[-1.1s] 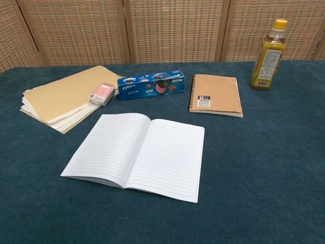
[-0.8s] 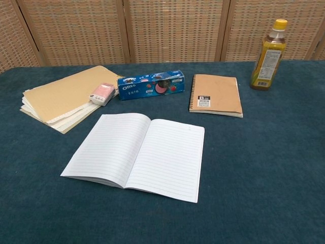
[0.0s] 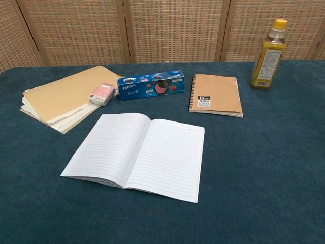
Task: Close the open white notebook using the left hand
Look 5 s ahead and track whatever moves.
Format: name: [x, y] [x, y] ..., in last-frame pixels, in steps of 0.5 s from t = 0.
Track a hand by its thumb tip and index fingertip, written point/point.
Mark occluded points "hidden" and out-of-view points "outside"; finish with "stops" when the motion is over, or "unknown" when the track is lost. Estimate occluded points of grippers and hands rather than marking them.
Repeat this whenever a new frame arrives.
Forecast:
white lined notebook with yellow-striped cover: [138, 155] [138, 155] [138, 155] [138, 155] [138, 155] [138, 155] [143, 150] [149, 142] [155, 135] [161, 135] [170, 146]
left robot hand: outside [4, 156]/[35, 99] [58, 173]/[91, 120] [71, 181]/[102, 127] [75, 181]/[106, 129] [78, 181]/[109, 131] [83, 168]/[111, 127] [90, 151]/[119, 115] [103, 130]/[134, 94] [115, 119]/[147, 79] [118, 119]/[151, 77]

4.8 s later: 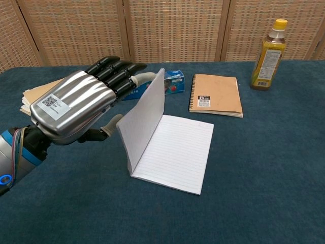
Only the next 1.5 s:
white lined notebook with yellow-striped cover: [164, 139] [175, 152] stops
left robot hand: [121, 116]/[155, 76] [107, 125]/[137, 77] [75, 134]/[100, 70] outside

